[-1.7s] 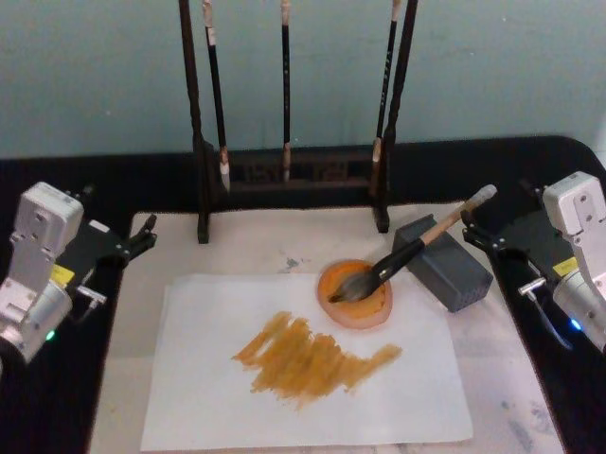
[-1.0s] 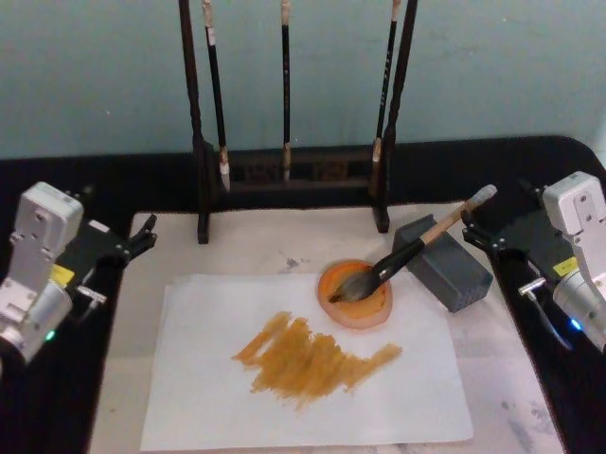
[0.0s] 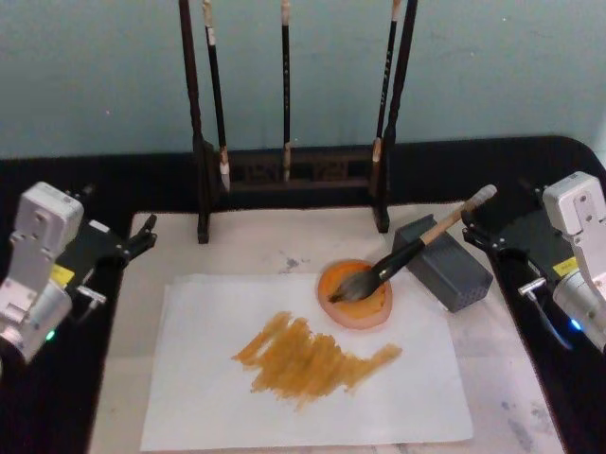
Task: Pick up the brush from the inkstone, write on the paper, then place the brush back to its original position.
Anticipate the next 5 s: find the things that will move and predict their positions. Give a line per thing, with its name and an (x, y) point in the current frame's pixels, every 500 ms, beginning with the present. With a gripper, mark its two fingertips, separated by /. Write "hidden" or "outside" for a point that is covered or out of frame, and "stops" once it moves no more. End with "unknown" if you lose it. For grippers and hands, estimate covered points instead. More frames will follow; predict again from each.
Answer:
robot's right gripper: (464, 211)/(519, 179) (464, 211)/(519, 179) (469, 210)/(525, 180) (506, 217)/(549, 220) (490, 216)/(512, 240) (467, 201)/(485, 231) (457, 177)/(474, 208) (457, 178)/(473, 206) (462, 186)/(470, 200) (466, 191)/(469, 197) (466, 187)/(469, 193)

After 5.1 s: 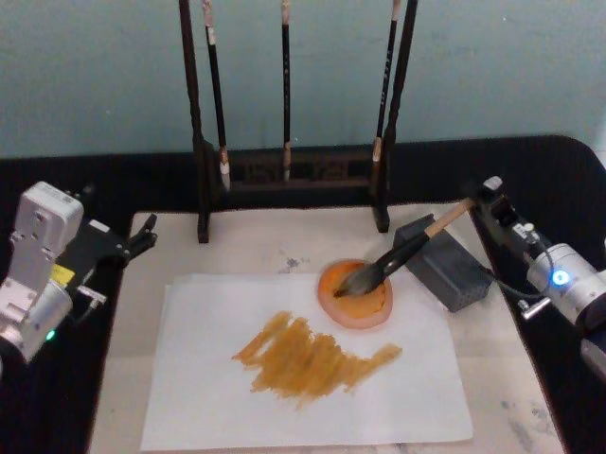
large calligraphy brush with wooden handle: (411, 244) (401, 224) (398, 215) (380, 209) (365, 203) (360, 199) (354, 196) (324, 170) (291, 202) (274, 239) (278, 252)
robot's right gripper: (470, 184)/(472, 190) (465, 153)/(466, 160) (453, 140)/(456, 146) (428, 121)/(434, 125) (367, 110)/(376, 109) (356, 102)/(365, 98) (355, 103)/(364, 99) (307, 73)/(317, 66) (266, 106)/(275, 99) (231, 168)/(240, 160) (227, 195)/(235, 187)

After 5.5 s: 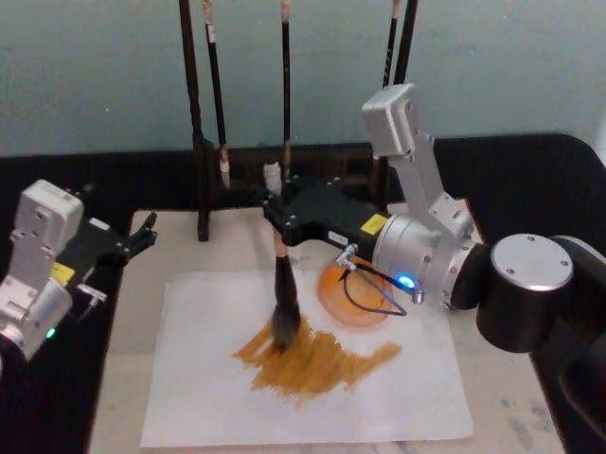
large calligraphy brush with wooden handle: (281, 265) (285, 248) (253, 264) (244, 274) (260, 267) (275, 261) (284, 236) (291, 207) (290, 204) (306, 179) (363, 171)
robot's right gripper: (255, 185)/(263, 178) (271, 171)/(279, 165) (219, 174)/(228, 166) (202, 205)/(210, 196) (227, 194)/(235, 185) (255, 175)/(264, 168) (251, 161)/(260, 153) (270, 123)/(279, 115) (269, 123)/(278, 115) (287, 92)/(297, 87) (415, 55)/(423, 57)

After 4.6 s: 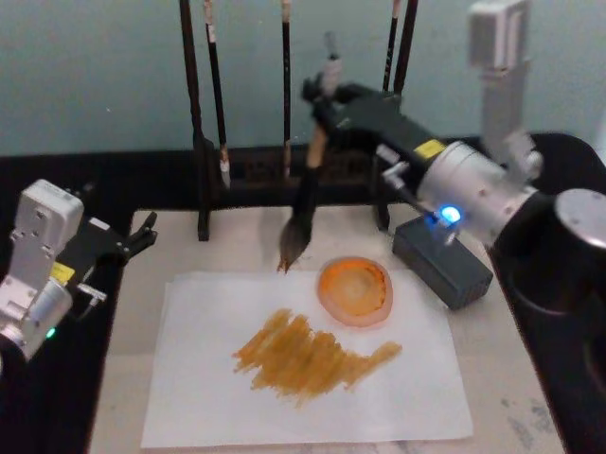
large calligraphy brush with wooden handle: (310, 174) (377, 170) (402, 203) (411, 226) (404, 236) (398, 242) (402, 246) (401, 249) (397, 243) stops
robot's right gripper: (311, 80)/(320, 76) (432, 64)/(440, 67) (466, 126)/(472, 132) (475, 151)/(479, 158) (458, 154)/(462, 161) (456, 170)/(460, 176) (459, 181)/(463, 188) (456, 187)/(460, 194) (449, 182)/(454, 189) stops

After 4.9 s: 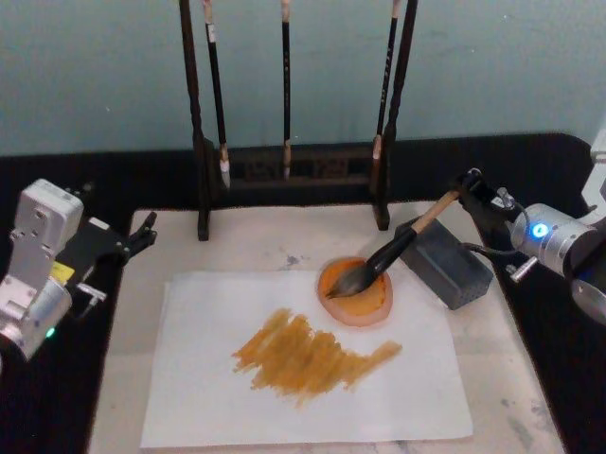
robot's right gripper: (452, 182)/(456, 188) (452, 181)/(456, 188) (445, 173)/(459, 194) (441, 166)/(465, 203) (441, 169)/(465, 207) (473, 159)/(516, 187) (437, 153)/(497, 145) (412, 213)/(469, 195) (405, 230)/(460, 212) stops

